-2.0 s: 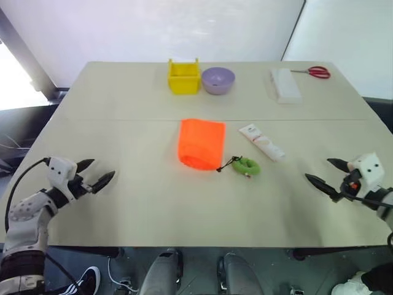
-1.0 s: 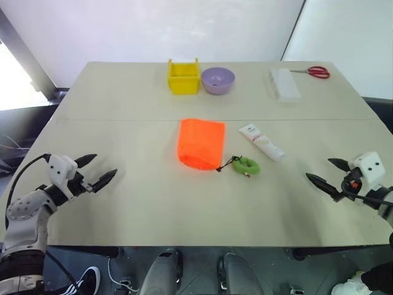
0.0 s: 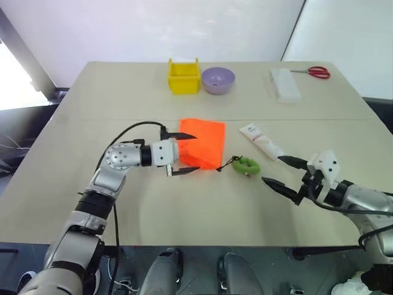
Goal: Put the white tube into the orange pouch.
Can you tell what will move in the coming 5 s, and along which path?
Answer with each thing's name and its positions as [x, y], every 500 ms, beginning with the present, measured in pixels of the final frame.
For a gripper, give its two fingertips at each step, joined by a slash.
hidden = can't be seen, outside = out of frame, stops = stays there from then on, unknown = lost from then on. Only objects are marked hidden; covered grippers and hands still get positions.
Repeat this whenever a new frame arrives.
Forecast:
white tube: [262, 143] [262, 143] [262, 143] [262, 143] [262, 143] [262, 143] [262, 143] [262, 143] [254, 151] [241, 165] [228, 179]
left gripper: [197, 138]/[200, 167] [192, 136]/[194, 164] [193, 128]/[194, 158] [196, 134]/[196, 156] [196, 144]/[194, 149] [201, 143]/[199, 148] [199, 135]/[197, 141] [199, 136]/[197, 142] [199, 138]/[197, 143] stops
right gripper: [278, 157]/[261, 177] [278, 157]/[261, 176] [276, 155]/[259, 175] [274, 154]/[258, 175] [273, 153]/[257, 175] [265, 150]/[247, 172] [284, 138]/[262, 151] [277, 136]/[259, 150] [269, 148]/[254, 162] [260, 165]/[247, 180] [251, 182]/[240, 197]

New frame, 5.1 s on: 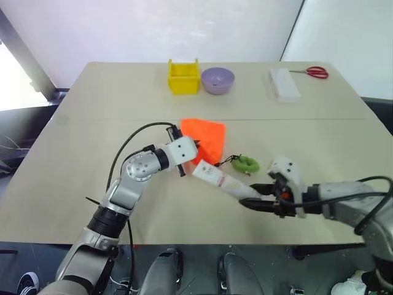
orange drawstring pouch: [203, 141] [203, 141] [202, 141] [200, 141] [197, 140] [194, 140] [193, 140] [195, 142] [192, 146] [191, 149] [191, 149]
white tube: [225, 182] [212, 173] [203, 155] [200, 150] hidden hidden hidden hidden hidden [191, 155] [191, 155]
green plush ring: [246, 166] [246, 166] [246, 166] [246, 166] hidden hidden hidden hidden hidden [231, 166] [232, 165]
left gripper: [201, 140]/[200, 145] [204, 143]/[203, 148] [206, 147]/[206, 151] [210, 148]/[208, 152] [209, 149]/[208, 153] [205, 149]/[204, 153] [207, 148]/[206, 152] [210, 150]/[209, 154] [205, 156]/[204, 160] [196, 161]/[195, 166] [189, 164]/[190, 169]
right gripper: [249, 186]/[238, 201] [230, 179]/[220, 192] [216, 162]/[206, 172] [211, 156]/[204, 165] [205, 151]/[198, 159] [201, 148]/[193, 156] [200, 148]/[191, 158] [203, 148]/[191, 163] [203, 154]/[191, 175] [220, 159]/[204, 181] [228, 156]/[217, 179]

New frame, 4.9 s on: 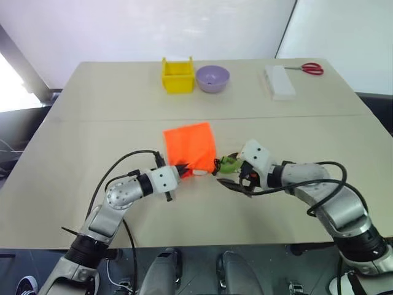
green plush ring: [231, 165] [234, 166] [237, 167] [237, 160] [237, 153] [236, 149] [232, 148] [229, 147] [226, 140] [228, 124] [251, 79]
left gripper: [189, 164]/[190, 169] [189, 164]/[190, 169] [189, 164]/[190, 169] [199, 161]/[202, 174] [209, 158]/[214, 179] [216, 157]/[222, 181] [218, 158]/[222, 174] [219, 159]/[222, 168] [217, 159]/[218, 163] [212, 158]/[214, 162] [212, 157]/[214, 161]
right gripper: [228, 155]/[216, 179] [230, 160]/[222, 175] [231, 165]/[227, 170] [232, 160]/[228, 165] [233, 154]/[229, 160] [232, 151]/[228, 156] [229, 150]/[225, 155] [226, 149]/[222, 154] [223, 142]/[219, 147] [226, 125]/[222, 130] [249, 82]/[244, 87]

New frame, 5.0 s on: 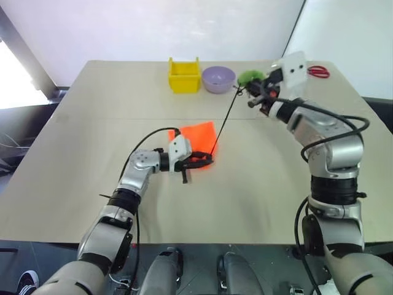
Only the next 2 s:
green plush ring: [251, 79] [266, 77] [271, 90] [267, 146] [256, 152]
left gripper: [212, 157]/[214, 161] [203, 155]/[204, 160] [201, 159]/[201, 163] [198, 155]/[203, 179] [166, 130]/[178, 149]
right gripper: [249, 82]/[244, 87] [265, 79]/[261, 84] [271, 90]/[266, 94] [266, 144]/[257, 151] [261, 139]/[244, 154]

